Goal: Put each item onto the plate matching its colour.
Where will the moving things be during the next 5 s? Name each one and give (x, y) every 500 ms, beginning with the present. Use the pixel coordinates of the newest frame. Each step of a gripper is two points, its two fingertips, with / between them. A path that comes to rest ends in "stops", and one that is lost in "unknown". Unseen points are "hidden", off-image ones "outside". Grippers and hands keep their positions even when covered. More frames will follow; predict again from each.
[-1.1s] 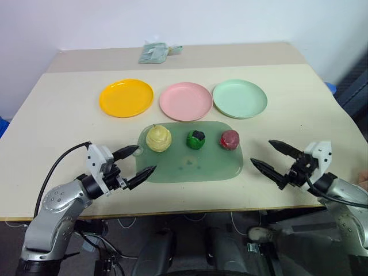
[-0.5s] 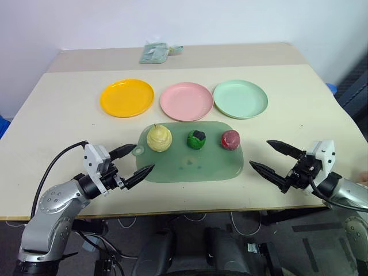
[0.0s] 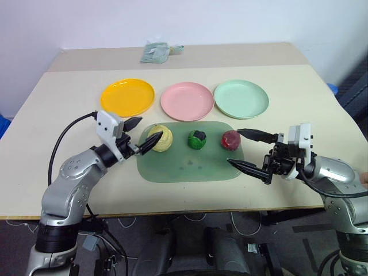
pale yellow pear: (159, 139) (159, 139) (155, 129) (140, 107) (124, 98) (106, 99) (100, 100) (100, 100) (101, 101) stops
green round fruit with black patch: (197, 140) (197, 140) (197, 140) (197, 140) (197, 140) (194, 140) (193, 140) (195, 125) (200, 101) (204, 77) (221, 64)
left gripper: (143, 117)/(163, 131) (152, 124)/(172, 133) (149, 118)/(168, 126) (131, 100)/(152, 103) (109, 90)/(135, 88) (132, 96)/(153, 104) (142, 131)/(152, 155) (142, 148)/(148, 176) (144, 146)/(152, 175) (146, 145)/(156, 174) (146, 143)/(158, 171)
right gripper: (236, 131)/(227, 159) (236, 135)/(227, 163) (240, 134)/(228, 162) (241, 125)/(227, 153) (237, 112)/(221, 139) (225, 110)/(207, 135) (203, 118)/(190, 142) (199, 111)/(189, 132) (204, 90)/(196, 105) (209, 69)/(202, 78) (226, 64)/(218, 74)

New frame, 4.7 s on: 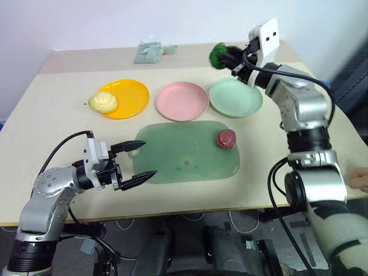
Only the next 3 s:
green round fruit with black patch: (221, 56) (220, 69) (218, 83) (217, 94) stops
dark red round fruit: (227, 139) (226, 139) (225, 139) (224, 141) (218, 142) (200, 118) (183, 101)
left gripper: (146, 142)/(158, 171) (146, 143)/(158, 172) (146, 144)/(158, 172) (146, 144)/(157, 173) (143, 145)/(155, 174) (137, 142)/(153, 169) (126, 135)/(148, 157)
right gripper: (225, 47)/(217, 56) (227, 76)/(218, 86) (228, 105)/(219, 116) (228, 130)/(218, 142) (222, 134)/(211, 145) (204, 114)/(193, 124) (190, 86)/(171, 97)

